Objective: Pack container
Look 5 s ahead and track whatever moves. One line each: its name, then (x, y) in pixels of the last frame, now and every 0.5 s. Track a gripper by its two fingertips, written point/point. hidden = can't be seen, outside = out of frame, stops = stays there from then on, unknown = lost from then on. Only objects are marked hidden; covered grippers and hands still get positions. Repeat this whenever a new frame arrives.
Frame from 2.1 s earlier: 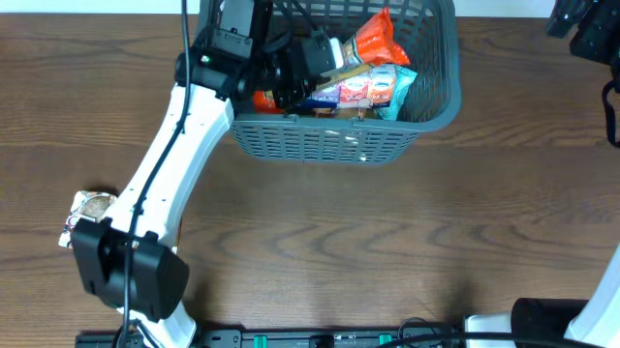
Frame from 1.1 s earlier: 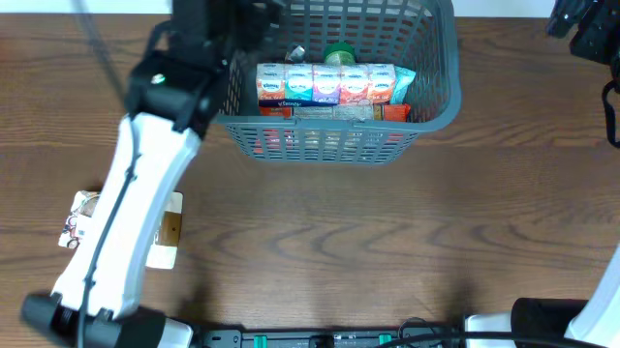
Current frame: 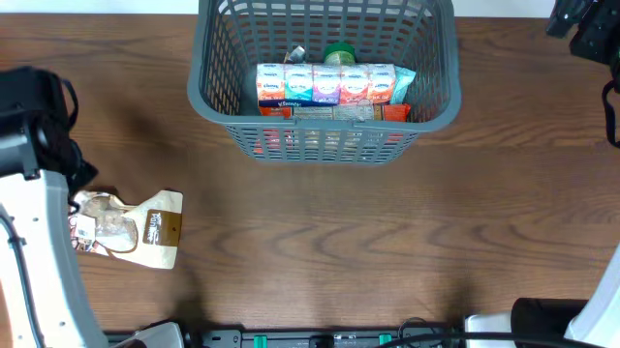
beige pouch with brown label: (123, 228) (123, 228) (123, 228) (123, 228) (132, 200) (136, 189) stops
left gripper: (44, 164)/(96, 172) (85, 189)/(124, 205) (99, 198)/(120, 246) (107, 202)/(125, 247) (113, 184)/(129, 215) (116, 178)/(133, 205) (85, 157)/(114, 174) (89, 143)/(126, 155) (118, 153)/(136, 193) (123, 151)/(126, 197) (128, 152)/(122, 197)

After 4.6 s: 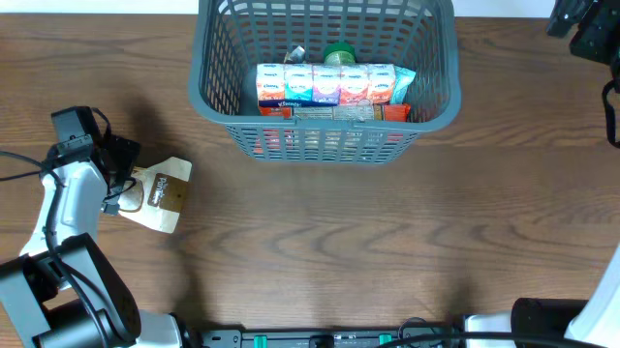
beige pouch with brown label: (137, 189) (134, 187) (132, 186) (129, 182) (138, 167) (139, 76) (208, 22) (294, 30) (327, 43) (374, 59) (402, 68)
left gripper: (124, 151)/(124, 197) (129, 152)/(122, 197) (134, 154)/(121, 195) (134, 159)/(126, 185) (136, 151)/(133, 165) (122, 63)/(123, 78) (187, 12)/(188, 29) (285, 14)/(283, 29) (320, 15)/(327, 34) (297, 12)/(315, 43) (137, 6)/(194, 12)

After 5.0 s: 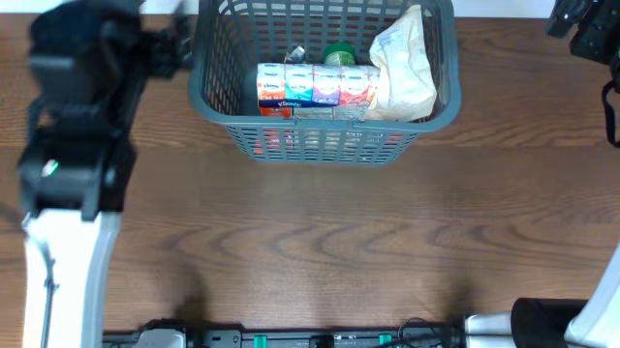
left gripper: (121, 5)/(182, 8) (88, 32)/(161, 38) (55, 59)/(141, 69) (36, 71)/(131, 82) (25, 76)/(127, 87) (13, 81)/(123, 91) (21, 108)/(127, 111) (42, 145)/(135, 138) (99, 179)/(169, 170) (119, 189)/(182, 182) (133, 197)/(192, 190)

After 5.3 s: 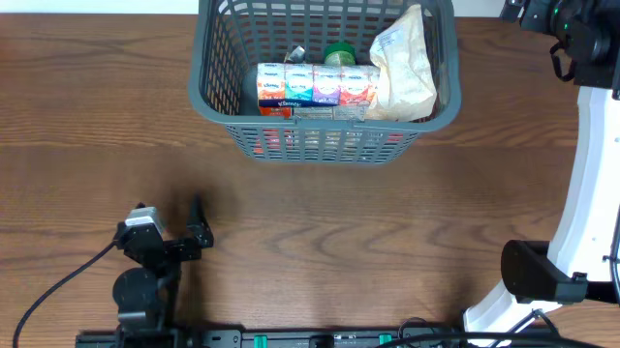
right gripper: outside outside outside outside (583, 39)/(618, 48) (534, 102)/(612, 106) (461, 165)/(551, 156) (436, 186)/(514, 176) (432, 189)/(506, 183) (430, 194)/(500, 190) (428, 196)/(495, 194)

